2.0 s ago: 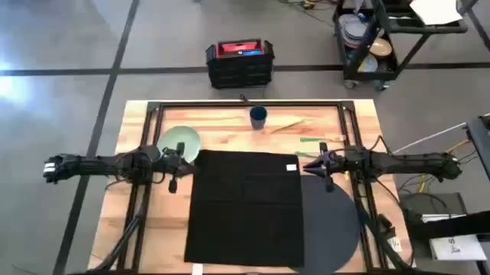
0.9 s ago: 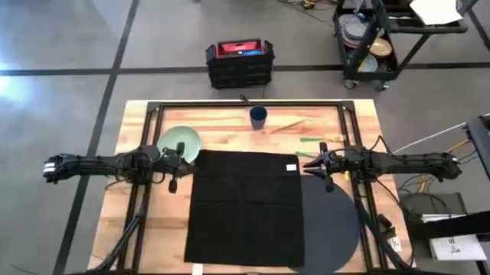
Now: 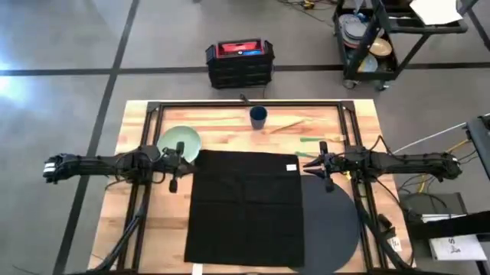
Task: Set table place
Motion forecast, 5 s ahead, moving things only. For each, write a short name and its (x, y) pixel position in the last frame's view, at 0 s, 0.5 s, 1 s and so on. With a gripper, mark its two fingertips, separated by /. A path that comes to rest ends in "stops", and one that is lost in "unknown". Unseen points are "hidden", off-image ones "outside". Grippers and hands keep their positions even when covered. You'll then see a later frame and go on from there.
left gripper: (199, 171)/(199, 167) (201, 169)/(201, 167) (200, 165)/(200, 163) (200, 171)/(200, 169) (189, 160)/(189, 158) (168, 131)/(168, 129) (187, 128)/(187, 127) (188, 131)/(188, 130) (189, 147)/(191, 145) stops
right gripper: (302, 170)/(302, 167) (302, 170)/(302, 166) (302, 168)/(302, 166) (302, 167)/(302, 165) (319, 145)/(319, 144) (321, 128)/(321, 125) (299, 131)/(299, 128) (299, 132)/(299, 129) (300, 139)/(300, 136) (297, 141)/(297, 139) (295, 144)/(295, 142)

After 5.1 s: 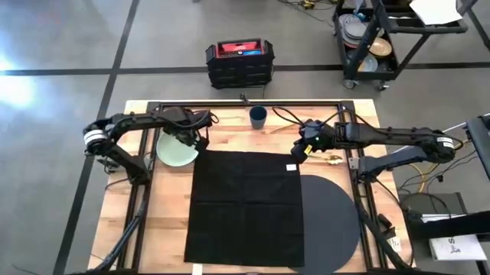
pale green plate: (178, 146) (179, 145) (180, 137) (181, 126) stops
left gripper: (188, 146)/(190, 145) (185, 140)/(187, 140) (179, 125)/(180, 124) (182, 113)/(183, 112) (193, 122)/(195, 121) (196, 148)/(199, 147) (197, 150)/(200, 147) (196, 152)/(201, 148) (196, 154)/(202, 149) (197, 154)/(203, 149) (200, 153)/(204, 150)
right gripper: (294, 144)/(294, 142) (294, 144)/(294, 142) (294, 144)/(294, 142) (294, 144)/(294, 142) (296, 148)/(296, 145) (303, 157)/(301, 155) (308, 142)/(306, 139) (306, 144)/(304, 141) (301, 154)/(298, 150) stops

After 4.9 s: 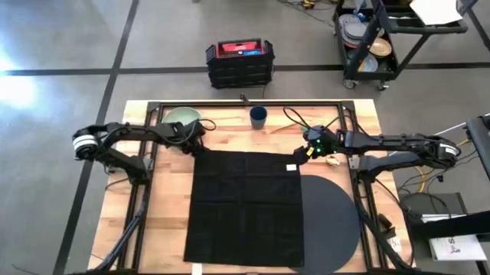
right gripper: (301, 154)/(298, 150) (300, 155)/(297, 150) (295, 157)/(292, 153) (291, 158)/(288, 154) (290, 157)/(289, 155) (290, 157)/(289, 155) (291, 156)/(291, 154) (293, 154)/(292, 153) (295, 153)/(294, 152) (298, 157)/(298, 155) (301, 161)/(300, 160)

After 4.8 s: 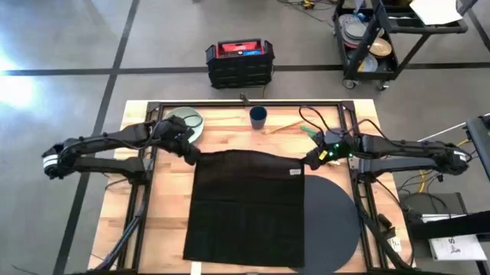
black cloth napkin: (247, 209) (247, 212) (247, 218) (246, 222) (245, 225) (244, 229) stops
left gripper: (203, 155)/(204, 154) (204, 168)/(205, 167) (203, 177)/(204, 175) (201, 186)/(202, 184) (200, 194)/(200, 192) (198, 202)/(199, 200) (195, 217)/(196, 215) (198, 224)/(198, 222) (196, 228)/(197, 226) (194, 231)/(195, 230) (192, 237)/(193, 236)
right gripper: (299, 160)/(299, 159) (302, 163)/(302, 161) (301, 177)/(300, 175) (300, 187)/(299, 185) (299, 196)/(298, 195) (296, 208)/(295, 206) (296, 218)/(296, 216) (296, 224)/(295, 222) (294, 232)/(294, 231) (293, 241)/(293, 239) (294, 249)/(293, 247)

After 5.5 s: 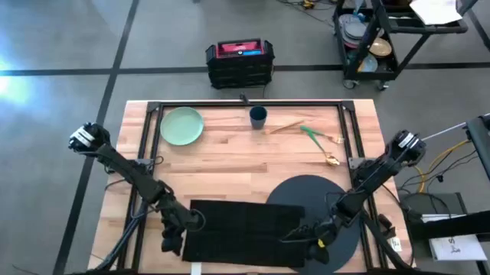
black cloth napkin: (245, 233) (245, 233) (245, 233) (245, 233) (245, 233) (245, 233) (242, 233) (235, 229) (214, 215) stops
left gripper: (188, 252)/(191, 249) (199, 240)/(203, 237) (212, 225)/(216, 222) (224, 213)/(228, 211) (232, 215)/(235, 213) (239, 216)/(242, 215) (238, 216)/(241, 215) (230, 213)/(232, 212) (210, 199)/(212, 198) (202, 198)/(204, 197) (196, 211)/(198, 210)
right gripper: (302, 254)/(299, 250) (300, 241)/(297, 238) (298, 226)/(295, 223) (296, 214)/(293, 211) (297, 213)/(294, 209) (297, 211)/(295, 208) (298, 210)/(296, 207) (298, 210)/(296, 207) (298, 211)/(296, 208) (281, 201)/(279, 199) (271, 201)/(269, 199)

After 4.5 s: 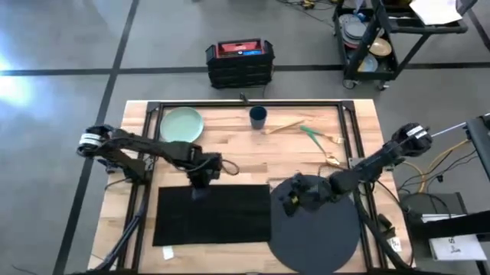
black cloth napkin: (213, 215) (213, 215) (213, 215) (227, 210) (234, 204) (239, 201) (239, 201) (233, 198) (226, 192) stops
left gripper: (202, 198)/(204, 197) (196, 211)/(198, 210) (189, 225)/(191, 223) (209, 232)/(211, 231) (224, 207)/(227, 206) (237, 183)/(240, 182) (243, 170)/(246, 169) (237, 169)/(239, 168) (220, 165)/(223, 164) (211, 178)/(213, 177) (208, 196)/(211, 194)
right gripper: (281, 201)/(279, 199) (271, 201)/(269, 199) (261, 200)/(260, 199) (256, 178)/(255, 176) (267, 183)/(266, 181) (276, 187)/(274, 185) (279, 189)/(277, 186) (279, 187)/(278, 185) (275, 181)/(273, 179) (264, 170)/(262, 168) (250, 167)/(249, 165)

